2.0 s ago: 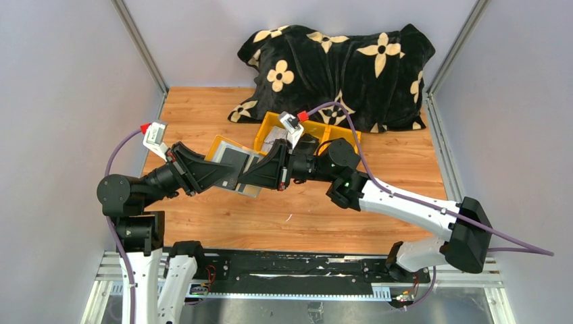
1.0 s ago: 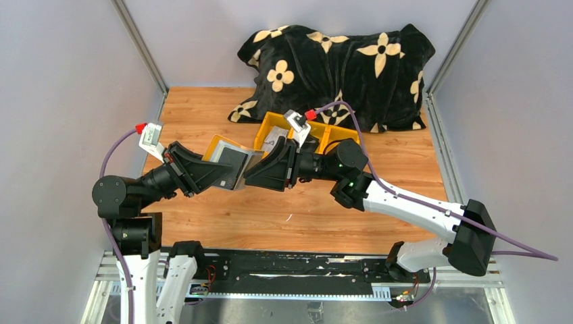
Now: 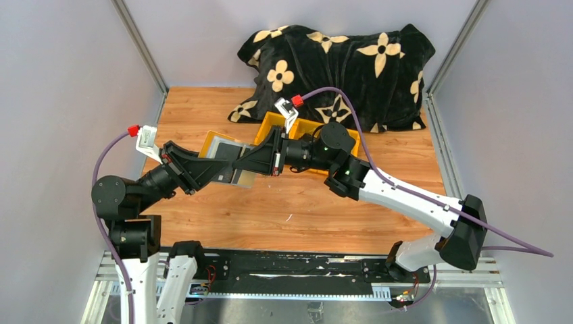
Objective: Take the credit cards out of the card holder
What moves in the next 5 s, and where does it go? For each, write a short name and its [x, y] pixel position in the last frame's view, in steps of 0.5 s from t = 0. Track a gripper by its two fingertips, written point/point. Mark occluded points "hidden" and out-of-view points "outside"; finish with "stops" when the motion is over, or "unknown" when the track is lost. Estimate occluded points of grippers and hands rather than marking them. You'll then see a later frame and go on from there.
yellow card holder with clear sleeves: [229, 160] [232, 163] [235, 165] [234, 164] [233, 162] [233, 163] [234, 163] [233, 162] [232, 163] [233, 164] [234, 171]
black credit card: [227, 162] [230, 164] [234, 166] [235, 166] [237, 166] [239, 169] [277, 147] [301, 143] [306, 145] stops
robot's left gripper: [229, 161]/[230, 162] [233, 165]/[234, 167] [234, 166]/[234, 168] [233, 164]/[233, 165] [232, 162]/[233, 163] [232, 164]/[233, 165] [231, 161]/[231, 162] [229, 163]/[230, 164] [229, 165]/[230, 167] [229, 166]/[230, 167] [230, 172]/[231, 174]
robot's right gripper: [233, 162]/[234, 162] [238, 167]/[238, 167] [241, 170]/[241, 170] [245, 171]/[245, 171] [241, 173]/[239, 170] [241, 171]/[241, 171] [273, 160]/[273, 160] [309, 139]/[309, 139] [305, 143]/[305, 143] [304, 142]/[310, 143] [294, 120]/[308, 116]

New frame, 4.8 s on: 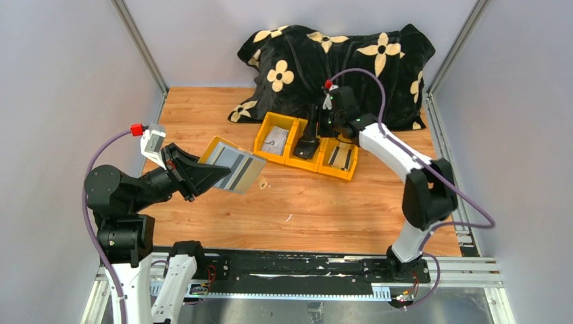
yellow card holder with clear sleeves: [233, 165] [236, 178] [234, 192] [236, 193] [239, 189] [239, 196] [241, 195] [249, 183] [243, 174] [241, 175] [237, 174]
gold credit card with black stripe: [248, 174] [249, 186] [248, 202] [251, 204] [249, 203] [249, 209] [249, 208] [249, 197] [233, 191] [230, 187] [228, 185]
robot's left gripper: [229, 167]/[230, 168] [232, 181]/[233, 182] [234, 197]/[235, 199] [233, 191]/[236, 205] [231, 188]/[231, 189] [234, 198]/[234, 200] [233, 194]/[236, 204] [233, 192]/[237, 206] [235, 189]/[235, 190] stops
robot's right gripper: [304, 132]/[316, 132] [263, 154]/[266, 136] [243, 199]/[237, 181] [235, 186]/[235, 185] [246, 179]/[245, 178] [243, 191]/[236, 166] [236, 198]/[236, 196] [246, 181]/[246, 180] [241, 170]/[241, 169] [246, 169]/[246, 155] [245, 180]/[245, 177]

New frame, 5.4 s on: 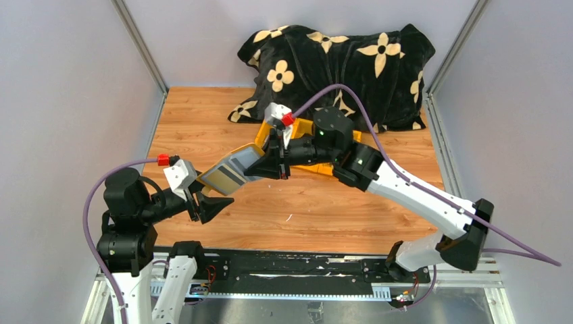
yellow card holder with clear sleeves: [232, 169] [242, 159] [239, 160] [236, 161] [235, 157] [234, 162] [237, 165] [237, 165] [235, 165] [241, 171] [243, 172]
gold credit card with black stripe: [221, 180] [227, 164] [223, 164] [220, 165] [220, 158] [222, 163] [227, 167] [227, 167] [226, 167] [232, 172] [239, 174]
robot's left gripper: [225, 180]/[234, 198] [229, 175]/[234, 188] [224, 164]/[227, 171] [223, 162]/[224, 165] [224, 158]/[224, 158] [224, 164]/[224, 164] [230, 167]/[230, 168] [230, 169]/[230, 169] [229, 168]/[230, 169] [234, 174]/[235, 179] [234, 174]/[235, 176]
robot's right gripper: [243, 172]/[243, 169] [252, 162]/[252, 160] [254, 158]/[254, 156] [244, 165]/[244, 164] [261, 156]/[262, 148] [248, 162]/[249, 154] [240, 177]/[240, 170] [237, 175]/[236, 169] [234, 167]/[235, 167] [241, 174]/[241, 174] [249, 176]/[249, 176]

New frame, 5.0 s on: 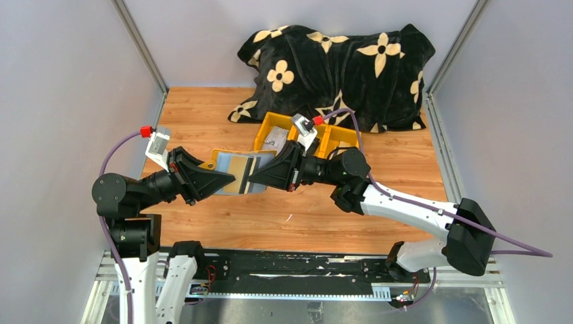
yellow card holder with clear sleeves: [244, 172] [242, 171] [241, 171] [240, 170] [241, 172] [241, 184] [245, 196] stops
gold credit card with black stripe: [239, 175] [239, 174] [247, 173] [282, 161] [330, 145] [344, 155] [342, 157] [340, 157] [340, 157] [337, 145] [335, 152]
robot's left gripper: [234, 174]/[235, 176] [234, 173]/[234, 174] [234, 173]/[234, 175] [232, 172]/[233, 173] [232, 173]/[233, 174] [231, 185]/[231, 187] [229, 197]/[230, 199] [230, 199]/[231, 201] stops
robot's right gripper: [249, 177]/[249, 177] [247, 173]/[245, 170] [252, 172]/[252, 172] [287, 157]/[287, 157] [338, 145]/[338, 145] [344, 148]/[344, 148] [342, 149]/[350, 151] [302, 126]/[319, 126] [281, 156]/[298, 153] [284, 151]/[290, 150] [281, 172]/[287, 171]

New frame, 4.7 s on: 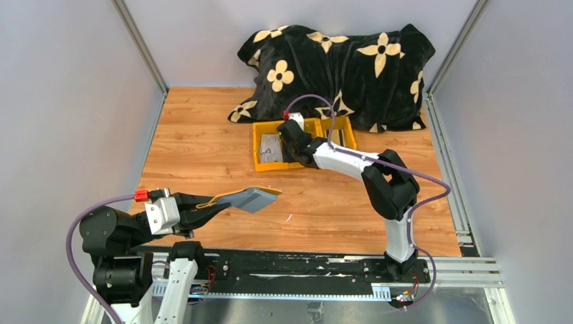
yellow card holder with clear sleeves: [246, 199] [246, 200] [248, 203] [248, 198] [247, 193] [247, 192] [247, 192] [246, 193] [244, 198] [242, 194] [240, 188]
gold credit card with black stripe: [336, 139] [335, 158] [335, 159] [335, 159] hidden hidden [335, 159] stops
yellow three-compartment bin: [304, 143] [301, 160] stops
robot's left gripper: [230, 200]/[231, 202] [230, 203]/[231, 205] [232, 208]/[232, 211] [233, 196]/[233, 198] [233, 192]/[233, 194] [232, 191]/[233, 194] [232, 191]/[233, 193] [232, 191]/[232, 193] [231, 192]/[231, 194] [229, 188]/[230, 190] [228, 185]/[228, 187]
robot's right gripper: [284, 156]/[290, 155] [279, 173]/[286, 173] [270, 152]/[288, 146] [291, 202]/[287, 180] [277, 207]/[274, 197] [273, 200]/[272, 196] [269, 198]/[268, 193] [266, 198]/[265, 196] [263, 214]/[262, 211] [260, 201]/[260, 199] [253, 189]/[254, 183]

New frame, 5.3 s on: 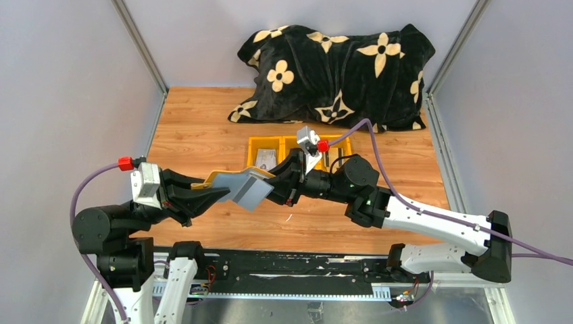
yellow card holder with clear sleeves: [240, 187] [217, 173] [207, 178] [207, 176] [220, 179] [234, 183] [238, 179] [241, 171] [239, 177] stops
robot's left gripper: [229, 186]/[230, 189] [217, 171]/[231, 193] [221, 172]/[235, 194] [215, 171]/[227, 184] [219, 178]/[226, 186] [225, 185]/[229, 193] [223, 179]/[226, 184] [217, 164]/[220, 169] [219, 163]/[227, 177] [222, 168]/[225, 173] [225, 172]/[225, 173]
robot's right gripper: [247, 185]/[248, 182] [232, 167]/[233, 167] [231, 170]/[232, 169] [231, 168]/[232, 167] [250, 178]/[251, 176] [254, 186]/[254, 184] [255, 184]/[255, 183] [256, 180]/[257, 179] [254, 183]/[254, 182] [253, 183]/[253, 182] [254, 184]/[254, 177]

